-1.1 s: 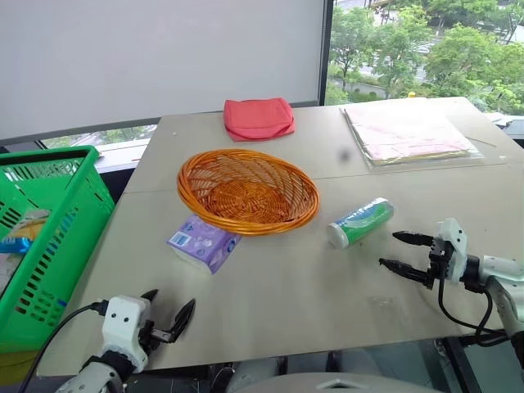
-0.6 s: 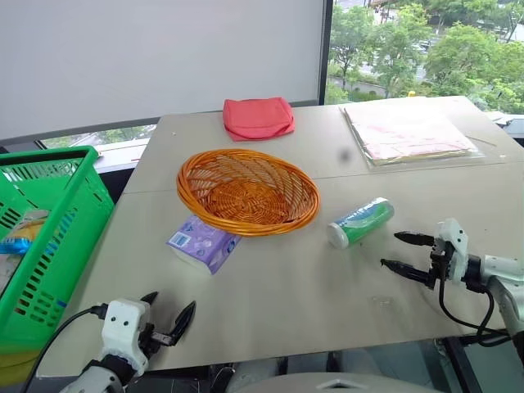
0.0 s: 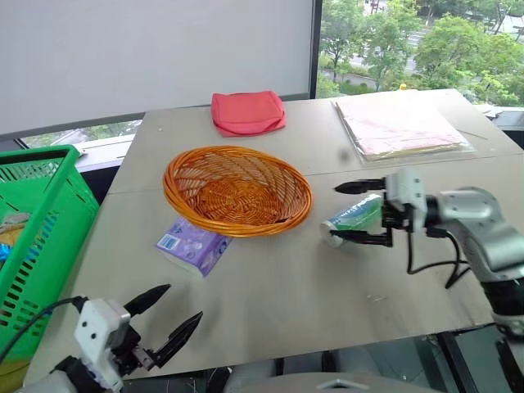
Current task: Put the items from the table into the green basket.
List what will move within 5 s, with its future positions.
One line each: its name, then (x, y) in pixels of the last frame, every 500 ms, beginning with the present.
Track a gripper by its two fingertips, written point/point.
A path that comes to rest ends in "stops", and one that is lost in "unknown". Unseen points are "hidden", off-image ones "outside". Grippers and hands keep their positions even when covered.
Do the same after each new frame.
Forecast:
orange wicker basket: (238, 191) (293, 164) (362, 130) (407, 126) (413, 129) (416, 136) (412, 136) (409, 134) (410, 132) (414, 136) (406, 134)
purple tissue pack: (198, 239) (202, 237) (208, 234) (196, 241) (201, 237) (213, 234) (216, 235) (131, 193) (17, 157) (5, 242) hidden
left gripper: (170, 285)/(203, 311) (175, 245)/(209, 272) (188, 205)/(223, 228) (199, 190)/(234, 208) (174, 222)/(209, 239) (193, 223)/(229, 244) (198, 225)/(229, 247) (113, 188)/(143, 205) (0, 149)/(29, 160) (39, 198)/(52, 194) (217, 177)/(246, 200)
right gripper: (333, 189)/(329, 233) (336, 172)/(334, 203) (368, 144)/(366, 160) (378, 139)/(374, 155) (339, 161)/(329, 195) (338, 198)/(331, 234) (337, 197)/(330, 233) (317, 181)/(312, 219) (290, 157)/(286, 196) (301, 154)/(295, 192) (369, 187)/(356, 218)

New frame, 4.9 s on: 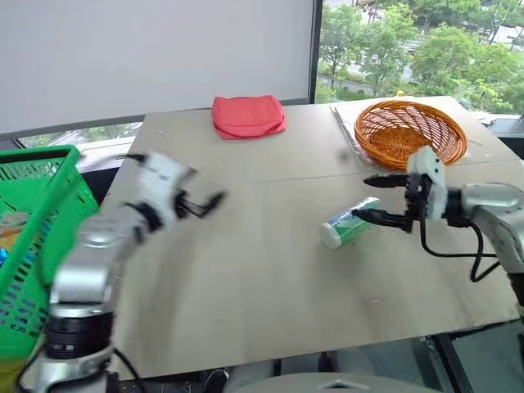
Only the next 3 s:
orange wicker basket: (410, 135) (387, 132) (380, 131) (375, 130) (372, 129) (413, 137) (424, 141)
green tube with white cap: (352, 223) (337, 219) (313, 201) (288, 179) (228, 133) (3, 170) hidden
left gripper: (196, 170)/(226, 192) (303, 203)/(325, 228) (292, 192)/(310, 215) (271, 174)/(288, 193) (213, 138)/(231, 151) (0, 187)/(15, 196) (0, 214)/(8, 210)
right gripper: (363, 181)/(350, 212) (392, 210)/(377, 240) (385, 207)/(371, 237) (372, 197)/(358, 228) (339, 180)/(326, 212) (272, 147)/(265, 185) (264, 147)/(260, 188)

